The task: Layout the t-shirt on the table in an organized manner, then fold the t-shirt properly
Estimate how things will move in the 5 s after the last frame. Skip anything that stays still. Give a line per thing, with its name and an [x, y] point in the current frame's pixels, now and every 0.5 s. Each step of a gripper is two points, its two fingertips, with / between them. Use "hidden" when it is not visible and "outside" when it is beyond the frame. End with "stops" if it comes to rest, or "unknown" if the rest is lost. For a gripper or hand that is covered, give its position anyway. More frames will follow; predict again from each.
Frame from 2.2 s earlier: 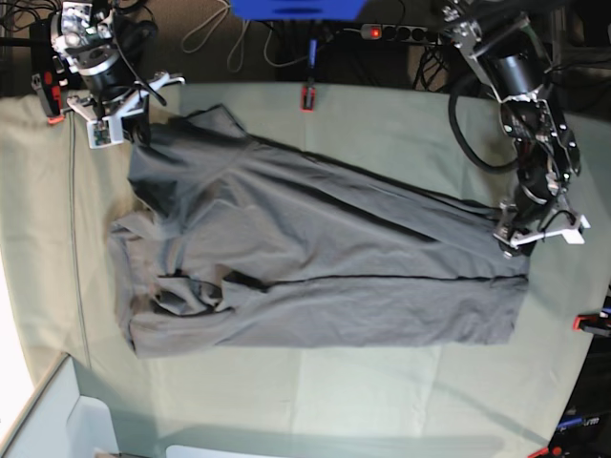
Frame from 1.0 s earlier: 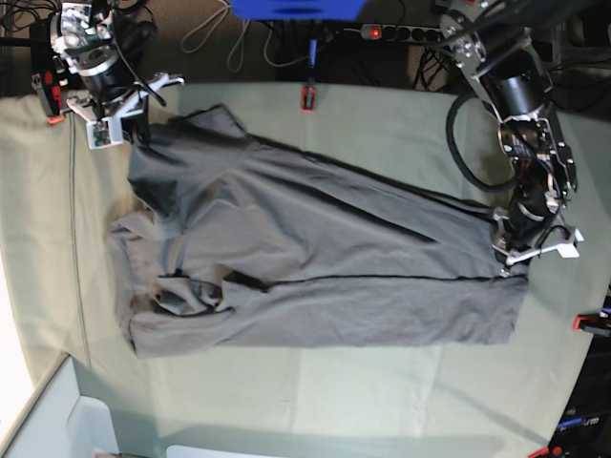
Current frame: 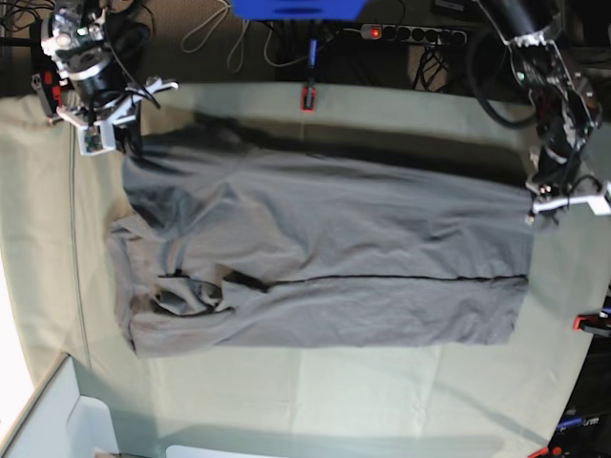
grey t-shirt: [313, 248] [313, 240] [313, 244] [312, 265] [310, 310] [280, 389] [262, 422] [281, 368] [291, 291] [291, 261] [294, 245]
robot's left gripper: [545, 211]/[545, 213] [540, 181]/[539, 182] [540, 177]/[539, 178] [552, 251]/[551, 252] [533, 378]/[532, 379] outside outside [499, 373]/[498, 373] [529, 240]/[528, 241] [517, 181]/[517, 182] [531, 164]/[530, 165]
robot's right gripper: [137, 153]/[135, 154] [142, 127]/[140, 128] [132, 129]/[131, 129] [129, 197]/[128, 197] [93, 332]/[91, 332] outside outside [91, 322]/[88, 323] [98, 185]/[96, 185] [80, 141]/[78, 141] [95, 104]/[93, 105]

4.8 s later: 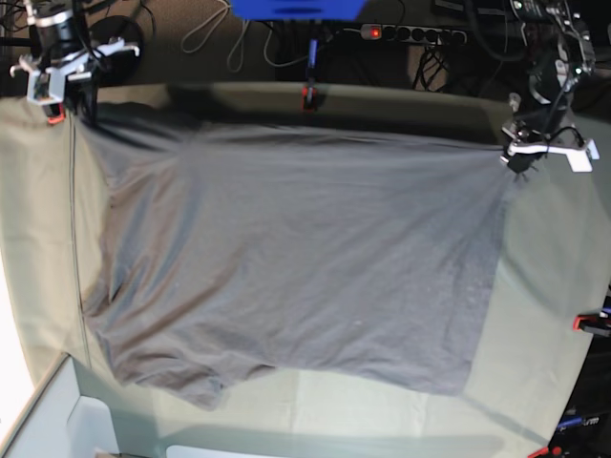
grey t-shirt: [291, 250] [298, 237] [291, 250] [288, 284] stops
robot's left gripper: [518, 167]/[518, 168] [548, 162]/[547, 163] [535, 189]/[534, 190] [537, 253]/[536, 254] [502, 292]/[501, 294] [507, 285]/[501, 296] [519, 281]/[502, 309] [513, 236]/[496, 264] [515, 223]/[501, 251] [506, 226]/[501, 237] [510, 237]/[509, 238]
robot's right gripper: [90, 117]/[88, 117] [98, 101]/[96, 101] [117, 132]/[116, 133] [111, 217]/[109, 217] [118, 254]/[117, 254] [124, 272]/[122, 272] [126, 276]/[108, 279] [95, 253]/[66, 254] [138, 202]/[111, 208] [153, 198]/[130, 203] [137, 196]/[135, 197]

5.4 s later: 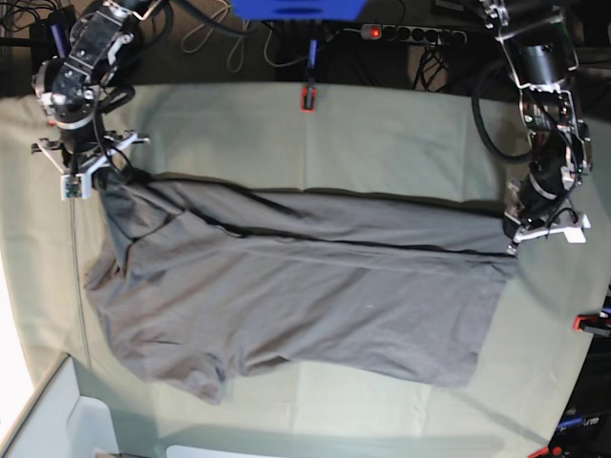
grey t-shirt: [288, 280] [290, 273] [291, 267] stops
robot's left gripper: [515, 236]/[514, 237] [534, 234]/[534, 235] [532, 218]/[531, 219] [531, 209]/[530, 210] stops
robot's right gripper: [104, 187]/[102, 187] [86, 195]/[84, 195] [93, 172]/[87, 172] [61, 169]/[43, 167] [151, 192]/[128, 197] [206, 183]/[179, 191] [216, 184]/[189, 194] [218, 174]/[191, 185] [222, 176]/[197, 187] [202, 191]/[200, 192] [209, 270]/[207, 271]

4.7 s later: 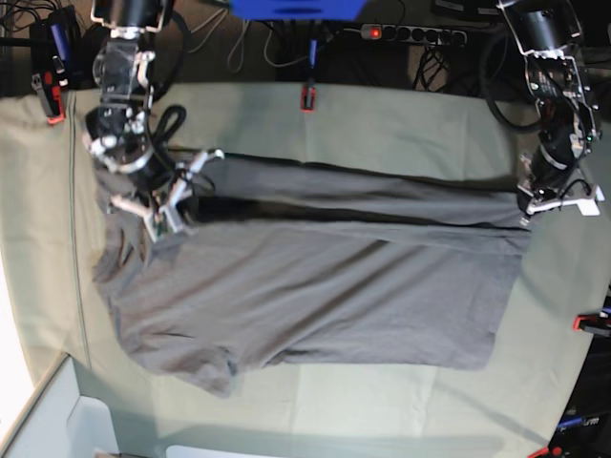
grey t-shirt: [291, 264] [293, 268] [293, 268] [293, 267] [294, 265] [295, 263] [294, 257] [289, 231] [291, 214] [291, 210] [291, 207]
robot's left gripper: [529, 210]/[529, 210] [529, 209]/[529, 210] [529, 209]/[529, 210] [529, 210]/[528, 211] [540, 213]/[540, 214] [542, 213]/[541, 213] [538, 202]/[538, 203] [535, 161]/[535, 162] [536, 147]/[535, 147] [542, 145]/[542, 146] [553, 143]/[541, 158]
robot's right gripper: [197, 220]/[195, 221] [224, 285]/[222, 286] [187, 244]/[159, 254] [134, 168]/[108, 172] [119, 170]/[94, 173] [126, 169]/[104, 172] [93, 163]/[90, 164] [70, 138]/[67, 138] [73, 110]/[70, 110] [81, 106]/[79, 107] [99, 105]/[77, 107]

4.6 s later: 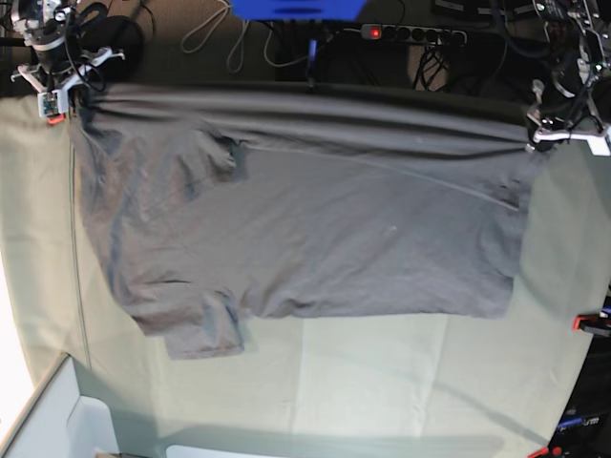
robot's left gripper: [542, 145]/[542, 146] [553, 143]/[541, 159] [582, 163]/[571, 184] [580, 155]/[571, 185] [526, 132]/[513, 160] [515, 130]/[514, 131] [568, 145]/[568, 146] [566, 145]/[566, 146] [550, 126]/[546, 147] [573, 169]/[567, 200] [572, 233]/[561, 264]
robot's right gripper: [82, 106]/[79, 106] [102, 104]/[80, 106] [68, 140]/[46, 138] [61, 127]/[39, 127] [88, 118]/[65, 118] [88, 118]/[66, 118] [104, 99]/[80, 102] [93, 100]/[69, 103] [92, 118]/[68, 121] [91, 223]/[67, 222] [146, 280]/[125, 282]

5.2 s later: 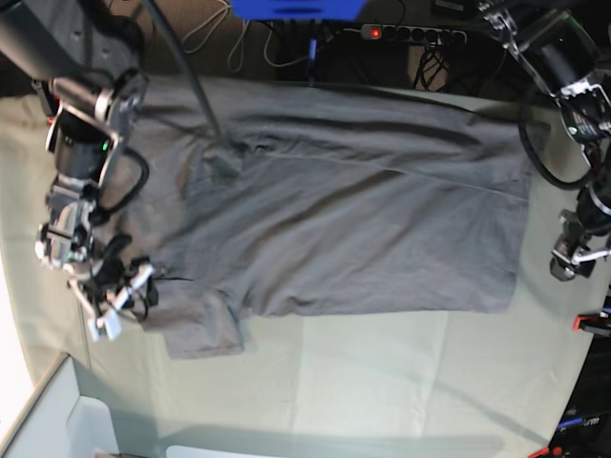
robot's left gripper: [575, 246]/[560, 275] [566, 247]/[552, 276] [558, 262]/[543, 292] [548, 293]/[523, 317] [547, 267]/[523, 290] [525, 293]/[496, 309] [520, 301]/[488, 310] [522, 298]/[491, 306] [510, 282]/[479, 290] [493, 286]/[490, 286] [492, 286]/[490, 287]
robot's right gripper: [154, 300]/[134, 302] [137, 312]/[116, 309] [166, 324]/[146, 324] [121, 337]/[101, 332] [89, 333]/[68, 325] [114, 342]/[93, 337] [111, 330]/[90, 323] [114, 319]/[94, 313] [116, 315]/[96, 308] [134, 290]/[114, 286] [127, 280]/[125, 279]

